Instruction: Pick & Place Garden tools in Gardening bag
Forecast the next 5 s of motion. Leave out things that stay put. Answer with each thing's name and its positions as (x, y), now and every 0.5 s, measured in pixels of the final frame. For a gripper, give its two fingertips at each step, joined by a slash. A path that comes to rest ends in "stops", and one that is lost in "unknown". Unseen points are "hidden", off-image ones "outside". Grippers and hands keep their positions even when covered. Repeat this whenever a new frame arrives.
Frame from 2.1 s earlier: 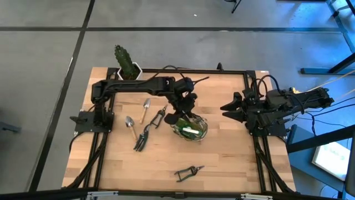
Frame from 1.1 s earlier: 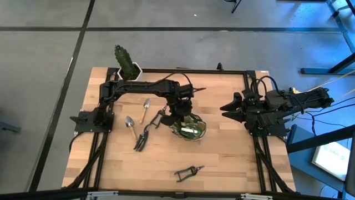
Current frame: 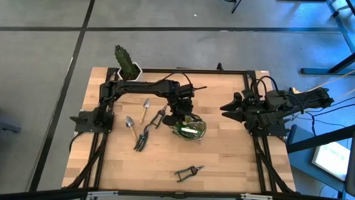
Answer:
green gardening bag: (188, 127) (188, 127) (190, 125) (192, 123) stops
wooden-handled garden tool: (184, 122) (184, 117) (180, 117) (185, 117) (186, 117) (188, 116) stops
robot's left gripper: (184, 124)/(182, 125) (185, 118)/(184, 119) (191, 116)/(190, 118) (193, 112)/(192, 114) (193, 112)/(190, 118) (199, 105)/(195, 114) (194, 89)/(194, 98) (176, 112)/(177, 118) (161, 119)/(165, 124) (150, 123)/(155, 126) (151, 113)/(155, 115)

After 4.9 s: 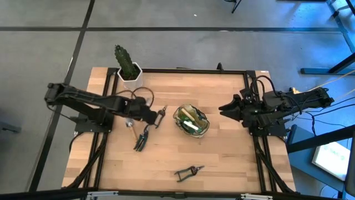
narrow mini trowel: (145, 110) (145, 110) (145, 110) (145, 110) (145, 110) (145, 110) (146, 111) (153, 107) (161, 104) (168, 100) (174, 116)
robot's left gripper: (147, 116)/(152, 117) (142, 113)/(147, 114) (144, 111)/(148, 113) (142, 111)/(146, 113) (143, 110)/(147, 112) (143, 111)/(147, 113) (143, 115)/(146, 116) (150, 111)/(152, 112) (167, 93)/(169, 94) (172, 107)/(173, 108) (176, 122)/(178, 124)

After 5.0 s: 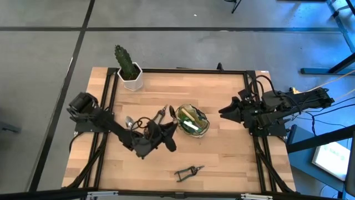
narrow mini trowel: (174, 116) (177, 122) (182, 122) (187, 122) (186, 124) (185, 126) (185, 126) (185, 124) (187, 124) (189, 124) hidden
robot's left gripper: (176, 122)/(178, 124) (177, 125)/(179, 126) (190, 123)/(191, 125) (192, 120)/(193, 122) (192, 122)/(194, 124) (189, 122)/(195, 129) (190, 122)/(193, 126) (196, 120)/(196, 120) (196, 120)/(196, 120) (201, 115)/(201, 115) (199, 113)/(199, 113)

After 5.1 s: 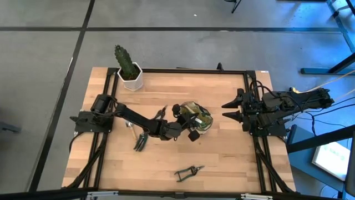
robot's left gripper: (199, 113)/(199, 113) (198, 112)/(201, 116) (195, 109)/(201, 115) (193, 108)/(199, 113) (185, 99)/(191, 105) (170, 105)/(175, 110) (173, 117)/(175, 119) (164, 115)/(166, 118) (158, 104)/(160, 106) (162, 107)/(165, 108) (165, 120)/(167, 122)
robot's right gripper: (222, 114)/(222, 107) (222, 115)/(222, 107) (222, 115)/(222, 107) (222, 115)/(222, 108) (222, 115)/(222, 108) (222, 115)/(222, 108) (223, 118)/(222, 111) (223, 115)/(222, 109) (215, 105)/(215, 100) (210, 89)/(211, 86) (213, 102)/(215, 99)

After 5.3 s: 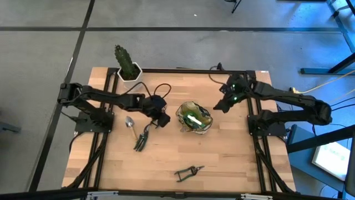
narrow mini trowel: (190, 128) (190, 128) (188, 125) (183, 120) stops
robot's left gripper: (168, 120)/(170, 121) (176, 121)/(177, 122) (183, 116)/(184, 117) (184, 110)/(184, 111) (184, 100)/(185, 101) (178, 108)/(180, 111) (166, 120)/(171, 122) (144, 130)/(150, 131) (135, 131)/(141, 130) (131, 132)/(137, 130) (131, 133)/(137, 132)
robot's right gripper: (213, 109)/(216, 107) (209, 114)/(211, 112) (209, 122)/(211, 119) (205, 121)/(206, 118) (201, 117)/(203, 113) (210, 111)/(210, 106) (233, 116)/(231, 110) (237, 125)/(233, 116) (240, 130)/(234, 120) (237, 127)/(233, 118) (236, 127)/(232, 118)

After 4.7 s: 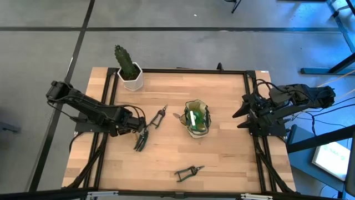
wide mini shovel: (131, 127) (131, 127) (131, 127) hidden (165, 102) (196, 101) (217, 105) (217, 108) (217, 109) (216, 107) (215, 111)
robot's left gripper: (129, 132)/(135, 131) (129, 133)/(135, 131) (130, 132)/(134, 131) (143, 127)/(145, 126) (166, 106)/(168, 107) (196, 110)/(197, 111) (218, 114)/(218, 115) (216, 120)/(216, 121) (216, 116)/(216, 118) (214, 111)/(214, 113) (212, 112)/(213, 114)
robot's right gripper: (237, 127)/(233, 118) (235, 128)/(231, 118) (235, 128)/(231, 119) (235, 128)/(231, 119) (233, 119)/(231, 112) (235, 121)/(232, 114) (248, 129)/(244, 122) (250, 134)/(244, 128) (233, 123)/(231, 121) (229, 107)/(228, 108) (228, 110)/(230, 111)

